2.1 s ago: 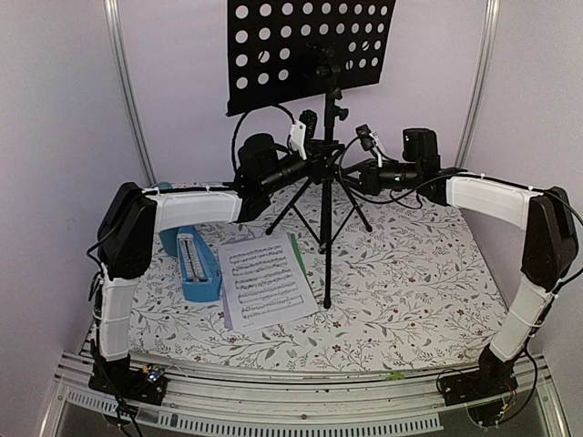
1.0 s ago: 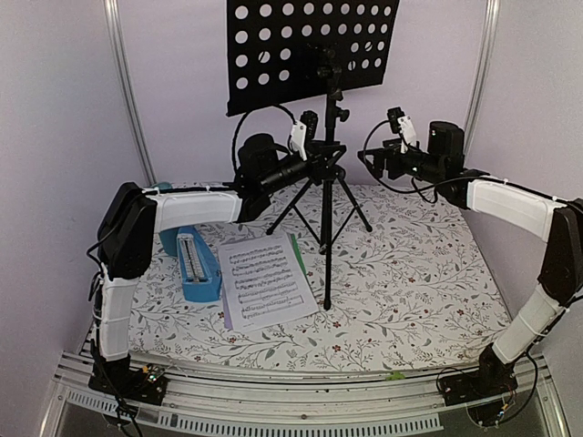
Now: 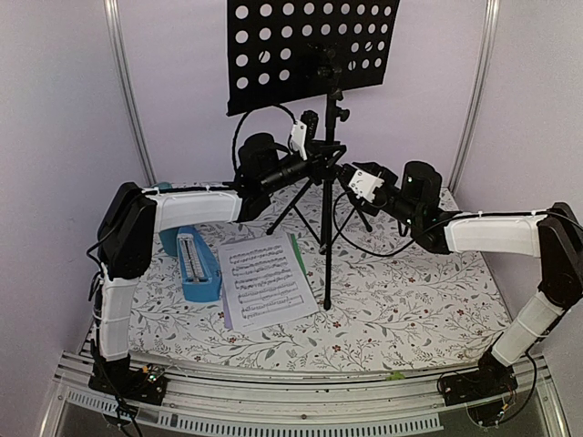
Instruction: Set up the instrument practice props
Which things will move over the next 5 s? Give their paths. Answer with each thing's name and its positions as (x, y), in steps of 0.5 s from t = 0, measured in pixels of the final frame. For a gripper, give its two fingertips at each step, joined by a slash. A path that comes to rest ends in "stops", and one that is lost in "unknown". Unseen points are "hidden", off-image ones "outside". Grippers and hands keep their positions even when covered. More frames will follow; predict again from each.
robot's right gripper: (343, 184)/(354, 164) (338, 181)/(347, 163) (338, 179)/(343, 170) (338, 181)/(342, 174) (334, 178)/(343, 163) (333, 178)/(339, 163) (333, 174)/(337, 166) (336, 172)/(341, 166) (336, 167)/(340, 165) (340, 152)/(348, 154) (340, 159)/(355, 156)

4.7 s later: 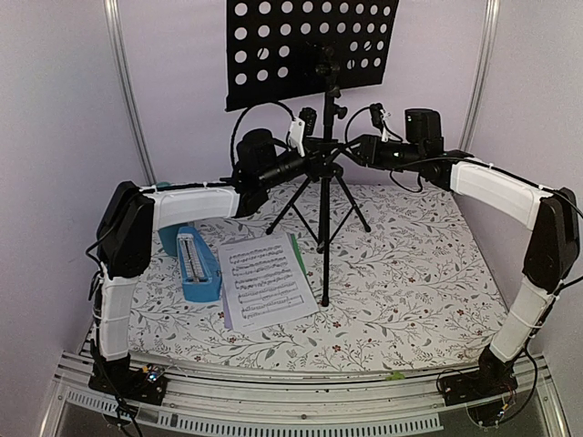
robot's right gripper: (340, 149)/(351, 152) (341, 173)/(357, 160) (337, 180)/(348, 163) (337, 176)/(341, 168) (337, 174)/(340, 169) (338, 171)/(340, 172) (339, 178)/(339, 179) (353, 156)/(356, 165) (354, 183)/(370, 168) (343, 192)/(356, 169) (339, 182)/(351, 159)

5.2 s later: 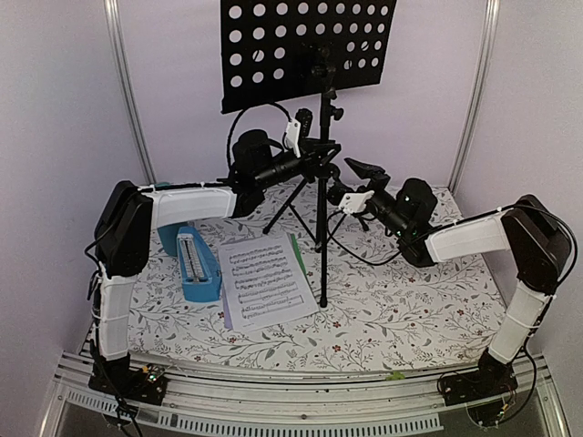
robot's right gripper: (336, 182)/(347, 160) (333, 182)/(339, 167) (332, 176)/(335, 167) (332, 176)/(334, 168) (330, 175)/(332, 166) (329, 175)/(331, 165) (327, 174)/(330, 165) (327, 173)/(331, 166) (327, 170)/(331, 166) (327, 157)/(327, 157) (327, 157)/(336, 155)

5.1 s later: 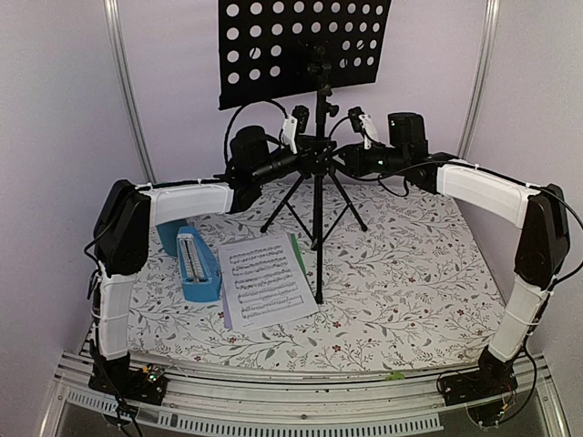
robot's right gripper: (327, 157)/(338, 155) (331, 154)/(356, 150) (352, 144)/(383, 143) (363, 157)/(396, 158) (369, 163)/(402, 169) (350, 174)/(384, 180) (327, 190)/(362, 194) (312, 210)/(348, 211) (308, 218)/(344, 218) (309, 228)/(344, 228) (308, 229)/(343, 228)

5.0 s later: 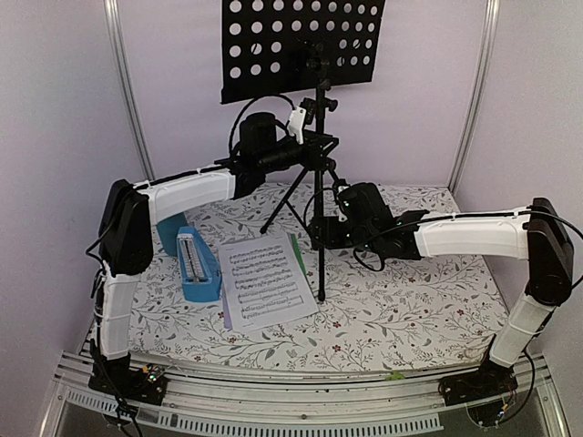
robot's left gripper: (332, 139)/(337, 142) (332, 140)/(338, 143) (331, 139)/(338, 143) (326, 143)/(341, 153) (318, 146)/(336, 162) (305, 144)/(326, 161) (303, 146)/(325, 163) (303, 146)/(324, 164) (302, 147)/(322, 165) (298, 149)/(319, 166) (295, 152)/(315, 169)
robot's right gripper: (308, 229)/(343, 228) (307, 229)/(342, 228) (309, 230)/(344, 228) (314, 226)/(348, 224) (311, 231)/(345, 228) (310, 244)/(346, 241) (323, 252)/(358, 250) (333, 265)/(367, 262) (327, 264)/(362, 260) (312, 263)/(347, 259) (309, 271)/(344, 267)

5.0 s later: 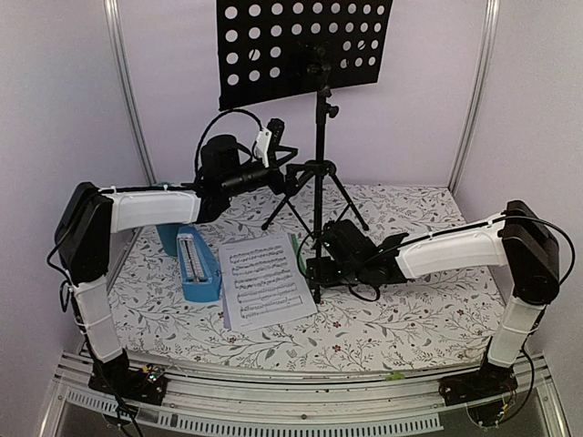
black tripod music stand: (312, 124) (312, 124) (318, 121) (328, 120) (339, 121) (349, 124) (365, 127) (377, 127) (386, 125) (393, 124) (401, 126)
stack of sheet music: (267, 281) (267, 281) (267, 281) (267, 282) (266, 284) (265, 288) (266, 291) (267, 294) (268, 295) stops
robot's left gripper: (295, 152)/(315, 168) (294, 150)/(314, 167) (295, 149)/(315, 164) (297, 164)/(317, 179) (299, 170)/(321, 183) (308, 181)/(329, 193) (319, 192)/(340, 205) (332, 198)/(353, 211) (348, 213)/(368, 227) (356, 217)/(376, 231) (362, 219)/(381, 234)
robot's right gripper: (308, 271)/(343, 267) (317, 269)/(351, 266) (329, 265)/(363, 264) (346, 261)/(379, 262) (364, 260)/(395, 264) (378, 260)/(409, 265) (396, 254)/(425, 261) (410, 249)/(438, 257) (419, 240)/(447, 250) (421, 226)/(448, 236) (427, 208)/(454, 220)

